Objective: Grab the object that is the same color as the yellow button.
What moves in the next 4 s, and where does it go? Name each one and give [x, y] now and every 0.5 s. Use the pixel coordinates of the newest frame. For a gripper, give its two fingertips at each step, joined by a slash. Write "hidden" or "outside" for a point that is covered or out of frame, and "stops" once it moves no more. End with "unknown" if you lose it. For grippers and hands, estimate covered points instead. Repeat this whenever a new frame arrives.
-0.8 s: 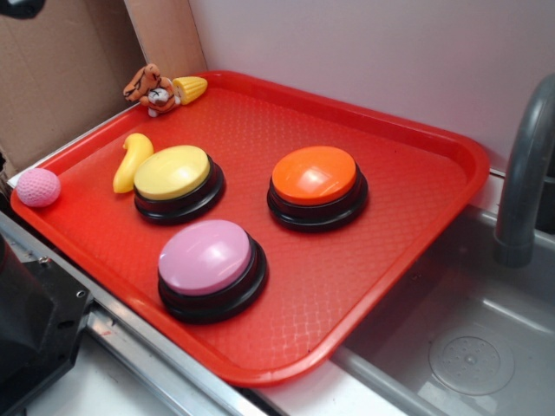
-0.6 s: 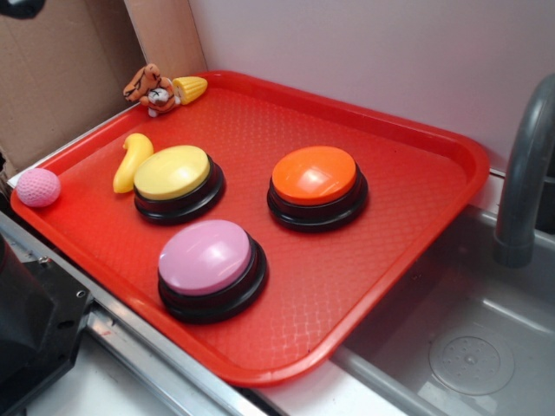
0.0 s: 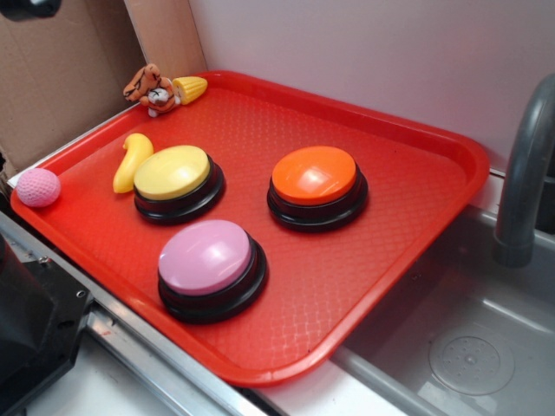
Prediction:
yellow rubber duck: [133, 162] [133, 162] [133, 162] [133, 162] [133, 162] [129, 165] [117, 155] [95, 114] [74, 68]
robot's right gripper: outside/[50, 20] [12, 51]/[74, 35] [48, 93]/[111, 73] [79, 136]/[136, 111] [108, 163]/[159, 137] [121, 175]/[169, 149] [118, 161]/[152, 145] [106, 110]/[143, 97] [102, 73]/[138, 67]

